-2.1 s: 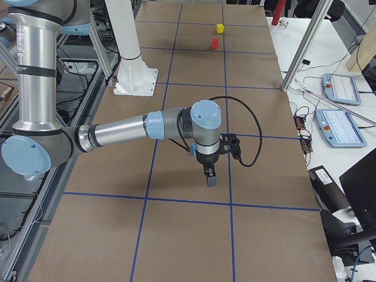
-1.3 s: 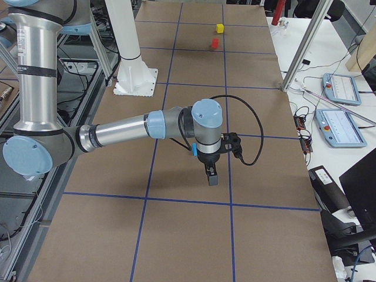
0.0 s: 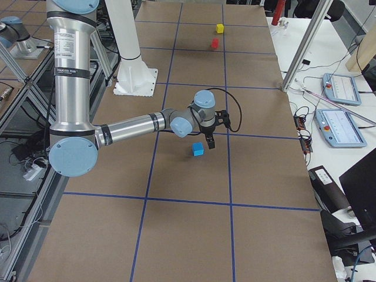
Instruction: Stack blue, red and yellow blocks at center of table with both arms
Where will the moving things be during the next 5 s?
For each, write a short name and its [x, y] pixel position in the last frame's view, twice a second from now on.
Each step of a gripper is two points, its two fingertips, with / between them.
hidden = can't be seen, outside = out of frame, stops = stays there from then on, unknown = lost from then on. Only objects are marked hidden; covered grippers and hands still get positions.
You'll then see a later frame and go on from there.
blue block: [198, 149] [198, 149] [198, 150] [203, 141] [211, 122] [211, 97] [209, 82] stops
robot's left gripper: outside outside outside outside outside outside outside outside outside outside [220, 8]/[217, 12]
robot's right gripper: [207, 134]/[211, 148] [201, 139]/[206, 153] [199, 143]/[203, 154] [201, 141]/[203, 148] [213, 117]/[215, 123] [214, 90]/[214, 96] [212, 77]/[211, 82] [208, 79]/[208, 84] [209, 76]/[208, 84] [226, 75]/[226, 85] [241, 99]/[246, 111]

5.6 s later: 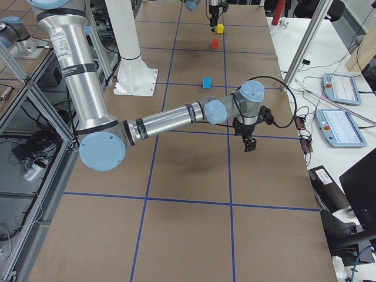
red block: [215, 43] [215, 43] [215, 43] [215, 43] [217, 43] [217, 51] [214, 59] [212, 66] [209, 73] [208, 76] [208, 76]
robot's left gripper: [216, 30]/[213, 34] [219, 39]/[216, 45] [217, 43]/[215, 48] [215, 47]/[213, 50] [217, 47]/[215, 50] [218, 52]/[218, 56] [208, 66]/[209, 70] [206, 74]/[206, 78] stops
robot's right gripper: [237, 136]/[247, 151] [234, 145]/[244, 161] [234, 146]/[244, 162] [233, 147]/[243, 162] [229, 154]/[238, 171] [221, 170]/[227, 189] [218, 174]/[224, 193] stops

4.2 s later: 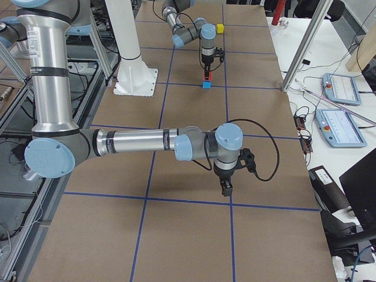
robot's left gripper: [207, 76]/[207, 81] [207, 76]/[206, 81] [207, 77]/[206, 81] [207, 77]/[206, 81] [207, 77]/[206, 82] [207, 77]/[206, 82] [211, 71]/[210, 79] [219, 53]/[218, 59] [222, 31]/[220, 37] [221, 20]/[220, 26] [218, 22]/[218, 28]

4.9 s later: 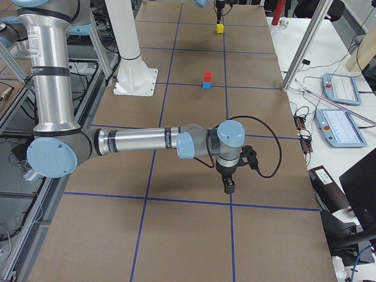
yellow block: [220, 28] [220, 28] [220, 28] [220, 28] [220, 28] [221, 29] [226, 33] [222, 45] [215, 59] [212, 66] [210, 69]
robot's left gripper: [218, 21]/[218, 27] [219, 25]/[220, 30] [219, 25]/[221, 30] [218, 26]/[221, 32] [218, 28]/[220, 33] [220, 31]/[221, 34] [226, 32]/[226, 34] [222, 46]/[222, 49] [213, 61]/[213, 65] [209, 68]/[209, 72] [208, 69]/[208, 73]

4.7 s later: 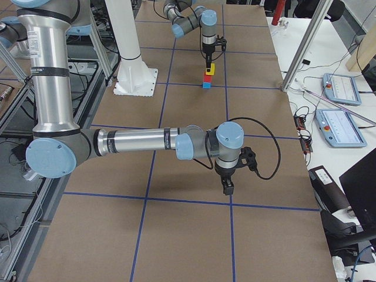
robot's left gripper: [209, 68]/[208, 73] [208, 69]/[207, 74] [208, 69]/[207, 74] [208, 69]/[207, 74] [207, 69]/[207, 74] [207, 69]/[206, 74] [207, 69]/[207, 74] [207, 69]/[207, 74] [208, 67]/[207, 74] [210, 56]/[209, 63] [218, 28]/[216, 35]

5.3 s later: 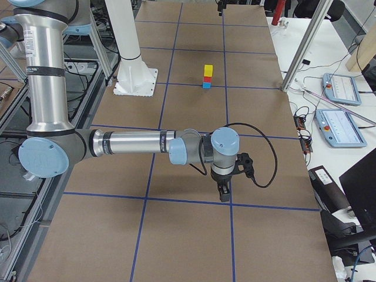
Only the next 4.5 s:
robot's left gripper: [224, 13]/[220, 19] outside/[220, 1] outside/[212, 1] outside stops

